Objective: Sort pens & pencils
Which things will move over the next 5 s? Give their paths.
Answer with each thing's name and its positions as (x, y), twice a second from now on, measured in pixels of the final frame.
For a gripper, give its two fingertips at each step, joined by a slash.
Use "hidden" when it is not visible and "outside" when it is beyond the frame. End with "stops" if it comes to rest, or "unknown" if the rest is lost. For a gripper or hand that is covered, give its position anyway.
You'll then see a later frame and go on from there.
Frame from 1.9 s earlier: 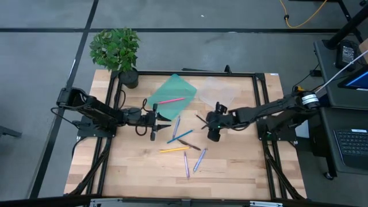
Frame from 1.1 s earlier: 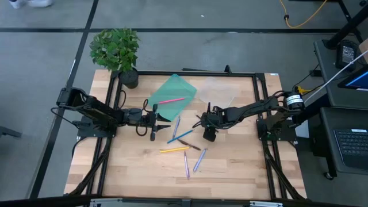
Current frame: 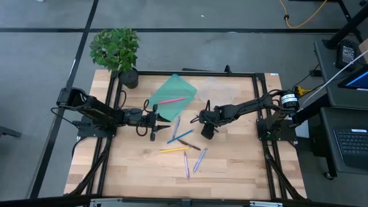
black pencil: (206, 123) (206, 123) (207, 122) (206, 122) (205, 122) (202, 120) (195, 116) (191, 114) (188, 114) stops
robot's left gripper: (171, 122)/(171, 126) (171, 122)/(171, 126) (171, 122)/(171, 126) (171, 123)/(171, 127) (171, 123)/(171, 127) (171, 123)/(171, 127) (171, 121)/(171, 124) (172, 115)/(172, 119) (176, 112)/(176, 116) (181, 111)/(181, 115) (182, 111)/(182, 115)
robot's right gripper: (207, 127)/(210, 121) (207, 126)/(208, 123) (207, 126)/(207, 125) (207, 126)/(207, 125) (204, 125)/(205, 124) (199, 124)/(199, 123) (194, 117)/(195, 116) (190, 113)/(190, 112) (186, 114)/(186, 113) stops

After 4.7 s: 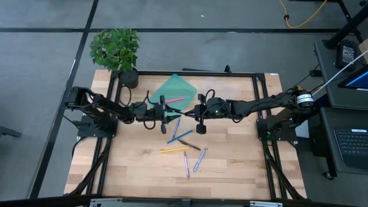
black pencil: (187, 114) (187, 114) (187, 114) (186, 111) (182, 105) (171, 96) (167, 93) (165, 92) (163, 92) (164, 97) (162, 103)
robot's left gripper: (181, 111)/(181, 115) (183, 112)/(183, 116) (183, 113)/(183, 114) (183, 112)/(183, 112) (179, 103)/(179, 104) (175, 95)/(175, 96) (173, 93)/(173, 93) (171, 91)/(171, 92) (172, 92)/(172, 92) (172, 91)/(173, 93) (176, 91)/(177, 93)
robot's right gripper: (186, 115)/(186, 114) (186, 115)/(186, 114) (186, 115)/(186, 114) (186, 117)/(186, 112) (195, 109)/(196, 103) (200, 109)/(202, 104) stops

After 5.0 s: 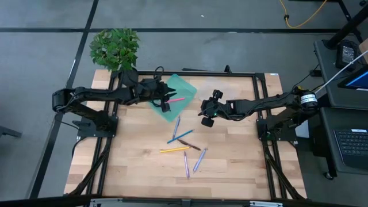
robot's left gripper: (176, 91)/(177, 93) (168, 94)/(169, 96) (156, 99)/(156, 99) (144, 103)/(144, 103) (141, 97)/(141, 97) (145, 99)/(145, 99) (141, 96)/(141, 96) (149, 106)/(149, 106) (157, 125)/(157, 125) (169, 136)/(169, 136) (175, 144)/(175, 144)
robot's right gripper: (202, 107)/(204, 102) (204, 109)/(206, 104) (202, 108)/(204, 103) (202, 108)/(204, 103) (202, 108)/(204, 103) (202, 108)/(204, 103) (202, 108)/(204, 103) (202, 109)/(204, 104) (201, 111)/(203, 106) (200, 120)/(201, 116) (214, 124)/(213, 123)

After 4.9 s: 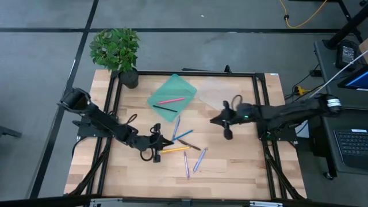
robot's left gripper: (174, 143)/(174, 143) (178, 144)/(178, 145) (175, 142)/(176, 146) (174, 146)/(175, 150) (175, 149)/(176, 153) (174, 148)/(175, 151) (172, 149)/(173, 152) (171, 152)/(171, 152) stops
robot's right gripper: (210, 122)/(210, 121) (218, 127)/(218, 126) stops

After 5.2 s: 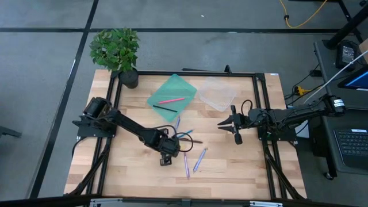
robot's left gripper: (170, 149)/(170, 149) (171, 147)/(171, 147) (174, 142)/(174, 146) (173, 143)/(173, 146) (169, 141)/(170, 145) (168, 143)/(169, 146) (169, 145)/(169, 146) (169, 145)/(169, 145) stops

